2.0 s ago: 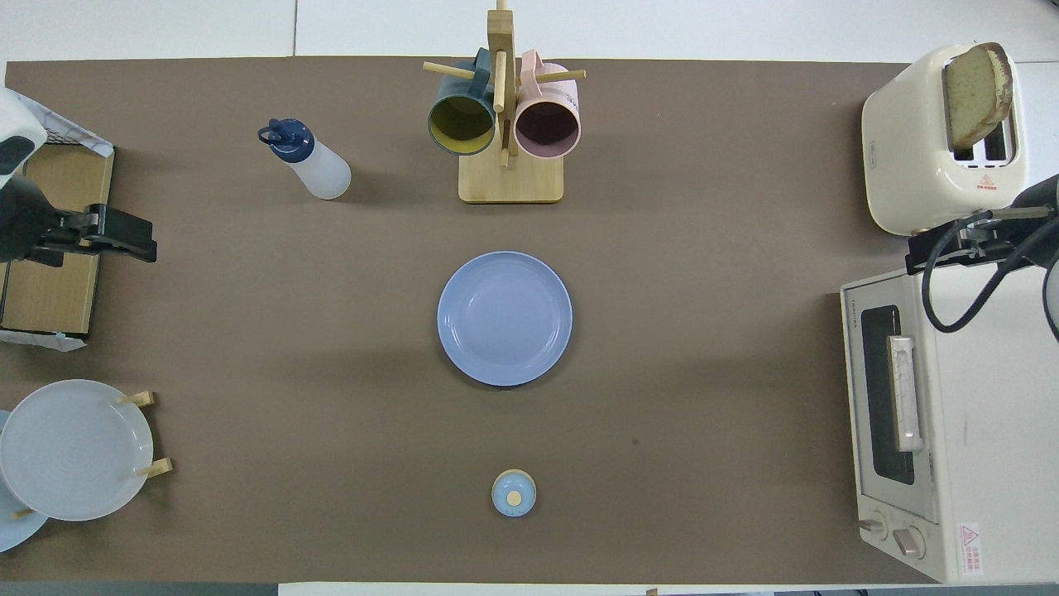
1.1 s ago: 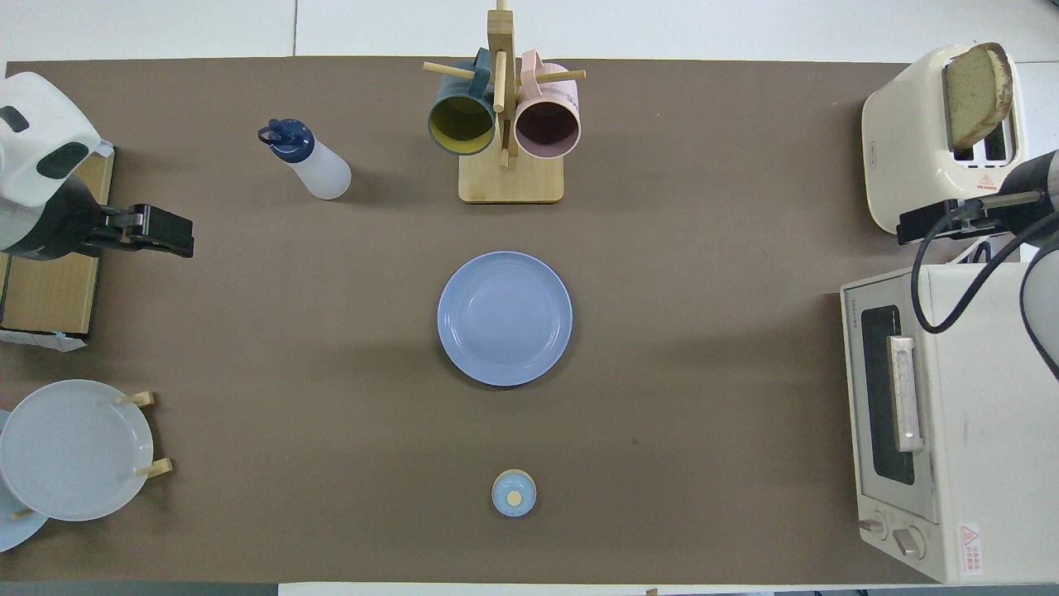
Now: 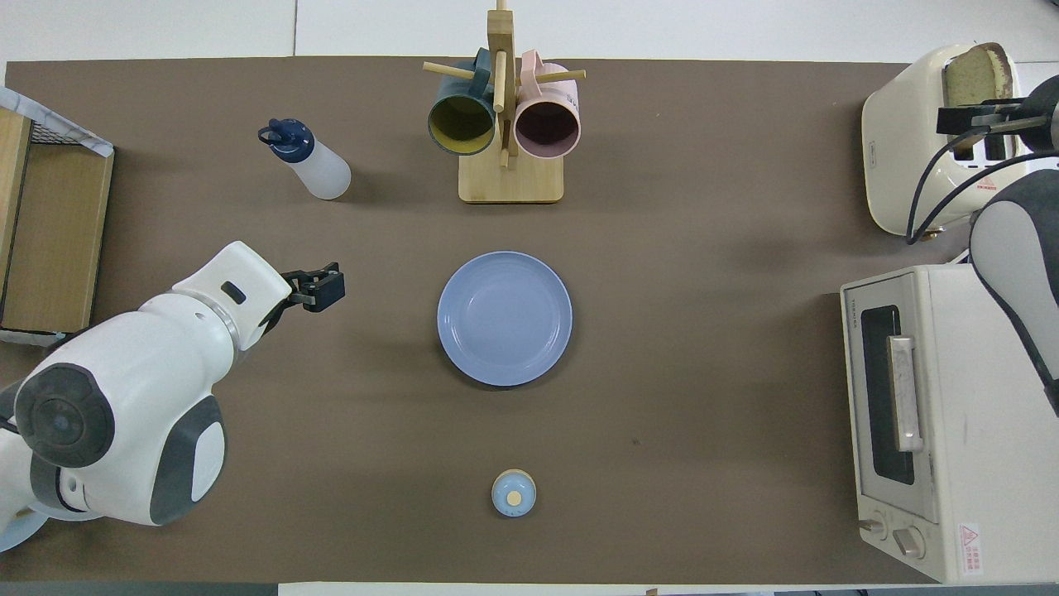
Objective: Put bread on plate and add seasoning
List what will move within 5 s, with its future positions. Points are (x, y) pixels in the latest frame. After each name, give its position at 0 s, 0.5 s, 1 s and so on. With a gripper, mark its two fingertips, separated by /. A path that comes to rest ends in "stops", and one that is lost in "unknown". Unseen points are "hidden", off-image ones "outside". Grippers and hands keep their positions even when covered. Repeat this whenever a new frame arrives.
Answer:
slice of bread: (976, 99) (976, 99) (976, 99) (976, 99) (979, 97) (990, 90) (976, 101) (765, 195) (599, 270) (484, 305) (481, 316)
robot's left gripper: (331, 266)/(263, 263) (345, 263)/(284, 261) (353, 237)/(295, 239) (339, 197)/(281, 202) (339, 185)/(280, 187) (344, 171)/(283, 172) (338, 152)/(278, 157) (342, 148)/(283, 155) (338, 147)/(280, 153) (334, 147)/(285, 153) (319, 144)/(293, 147)
robot's right gripper: (1029, 105)/(951, 113) outside/(983, 126) (1036, 103)/(987, 109) (1028, 94)/(981, 100) (1003, 95)/(995, 97) (1044, 69)/(1036, 72) (1020, 85)/(1010, 89) (785, 183)/(777, 186) (608, 263)/(601, 264) (498, 302)/(492, 302) (498, 321)/(493, 321)

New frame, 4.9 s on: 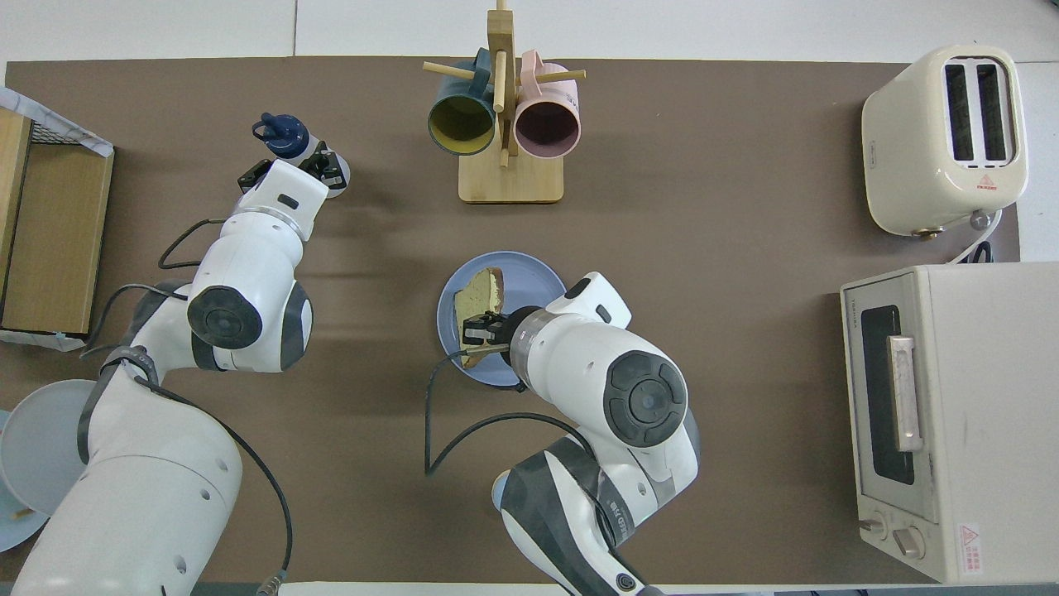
slice of bread: (478, 315) (502, 323) (521, 321) (521, 321) (522, 321) (524, 321) (525, 321) (525, 321) hidden (525, 321) (525, 321)
squeeze bottle with blue cap: (308, 157) (288, 141) (268, 128) (242, 138) (240, 192) (250, 259) (284, 323) (341, 366) (348, 388) (349, 396) (349, 399)
robot's left gripper: (321, 144)/(295, 147) (302, 128)/(276, 132) (281, 109)/(255, 112) (256, 123)/(227, 123) (265, 193)/(236, 185) (275, 260)/(248, 244) (297, 332)/(277, 304) (358, 394)/(345, 361) (360, 414)/(353, 378) stops
robot's right gripper: (496, 318)/(491, 318) (543, 321)/(538, 322) (565, 321)/(560, 321) (577, 322)/(552, 323) (610, 308)/(550, 307) (604, 269)/(535, 260) (598, 238)/(527, 198) (483, 291)/(414, 267) (432, 352)/(366, 342) (432, 350)/(377, 341) (431, 356)/(376, 348)

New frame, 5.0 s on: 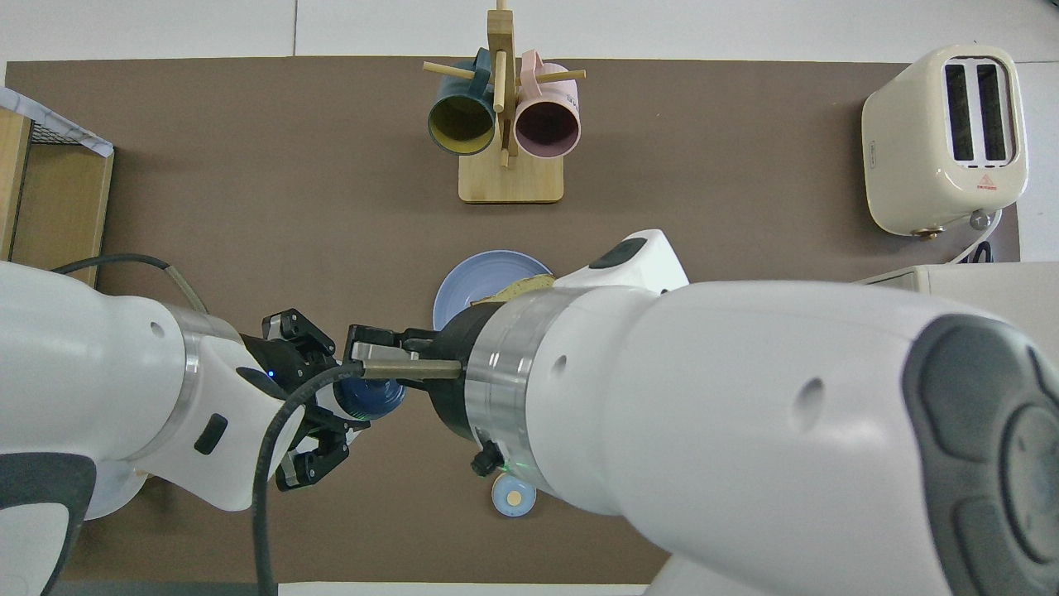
squeeze bottle with blue cap: (349, 399) (349, 399) (349, 399) (349, 399) (349, 399) (352, 398) (354, 397) (355, 397) (357, 396) (352, 371) (357, 346)
robot's left gripper: (359, 421)/(353, 384) (361, 422)/(356, 386) (360, 422)/(355, 386) (361, 422)/(355, 386) (359, 423)/(354, 387) (360, 424)/(354, 388) (360, 426)/(354, 389) (359, 426)/(353, 389) (364, 426)/(356, 390) (361, 392)/(353, 360) (359, 357)/(350, 326)
robot's right gripper: (431, 356)/(377, 348) (431, 359)/(382, 352) (425, 362)/(386, 356) (419, 369)/(383, 365) (404, 368)/(398, 367) (417, 354)/(411, 353) (439, 328)/(433, 327) (553, 292)/(483, 274) (794, 250)/(704, 246) (932, 259)/(836, 253) (972, 272)/(874, 267)

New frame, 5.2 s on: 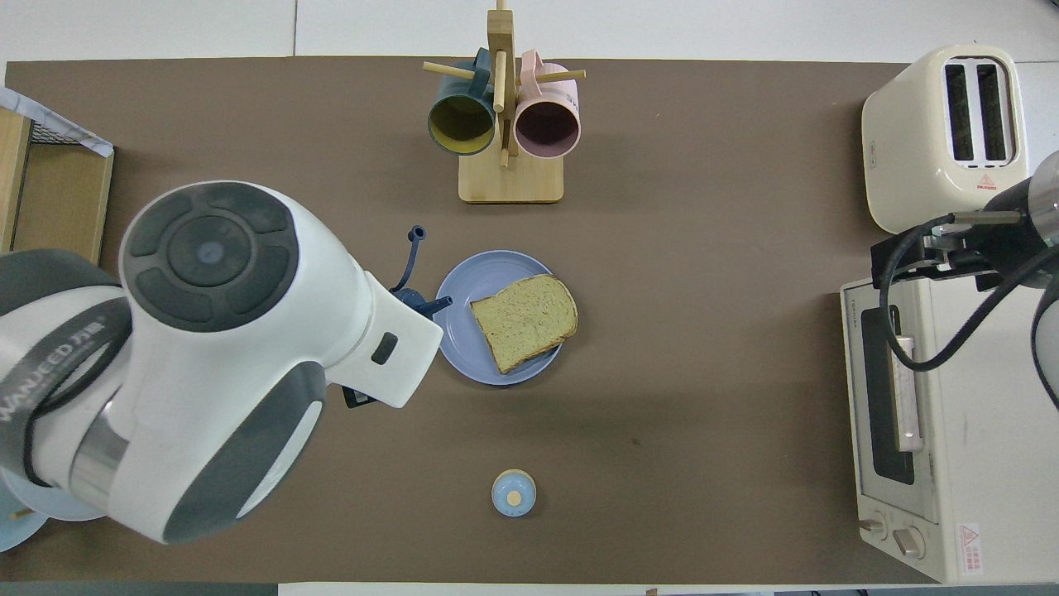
squeeze bottle with blue cap: (361, 334) hidden (407, 339) (412, 342) (407, 338) (397, 321) (394, 301) (359, 287) (375, 304) (392, 332) (375, 323)
robot's left gripper: (366, 353)/(358, 322) (406, 353)/(399, 324) (401, 350)/(398, 322) (410, 356)/(409, 329) (400, 352)/(399, 324) (381, 333)/(381, 305) (384, 311)/(383, 284) (350, 298)/(349, 271) (360, 306)/(359, 279) (412, 372)/(413, 344) (366, 329)/(365, 301)
robot's right gripper: (980, 279)/(881, 277) (998, 280)/(899, 279) (997, 280)/(899, 279) (1010, 280)/(911, 278) (1044, 276)/(946, 275) (1037, 276)/(939, 276) stops

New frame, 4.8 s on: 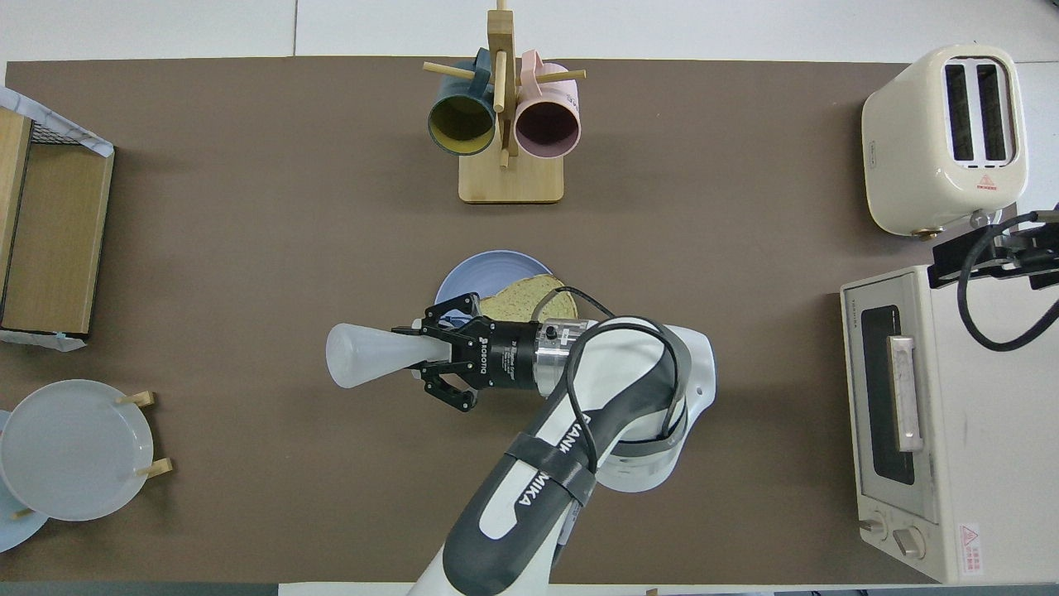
squeeze bottle with blue cap: (402, 351) (330, 276) (382, 305) (402, 330) (361, 292) (300, 248) (260, 230) hidden hidden (151, 182) (183, 166)
robot's left gripper: (395, 360)/(395, 332) (319, 281)/(316, 253) (372, 311)/(372, 283) (412, 352)/(414, 325) (346, 291)/(345, 264) (302, 258)/(297, 230) (246, 233)/(235, 204) (173, 233)/(152, 202) (120, 223)/(87, 196) (182, 181)/(144, 165) (195, 163)/(160, 157)

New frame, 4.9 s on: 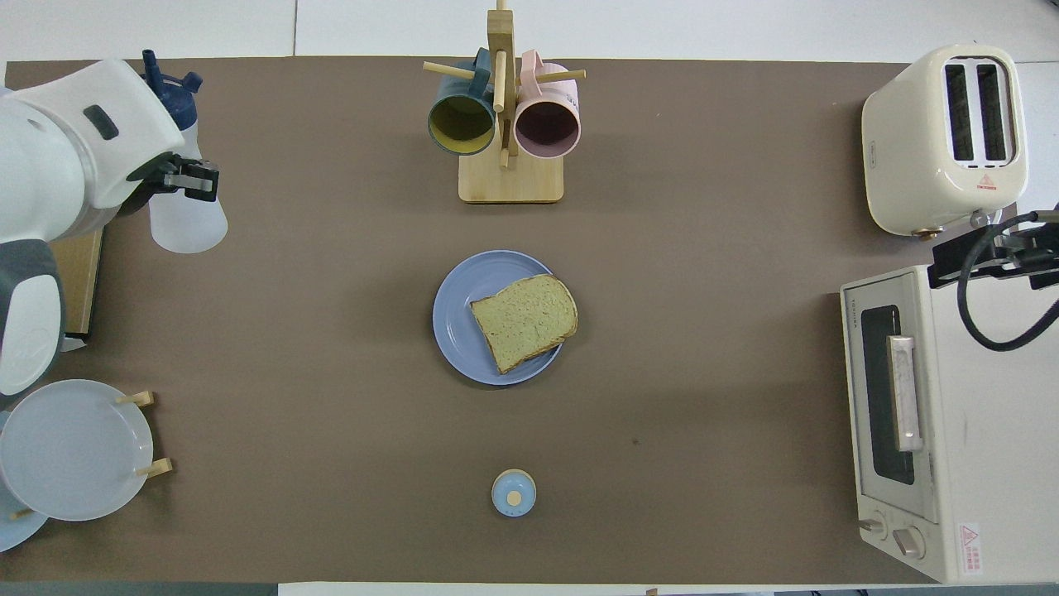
squeeze bottle with blue cap: (179, 167) (198, 162) (229, 155) (267, 151) (291, 149) (312, 170) (321, 181) (321, 184) stops
robot's left gripper: (198, 166)/(162, 159) (214, 157)/(182, 154) (243, 143)/(214, 142) (281, 142)/(255, 141) (304, 140)/(279, 139) (324, 161)/(300, 160) (332, 173)/(308, 171) (330, 175)/(310, 173) (347, 201)/(290, 196) (348, 209)/(289, 205) (343, 217)/(284, 213)

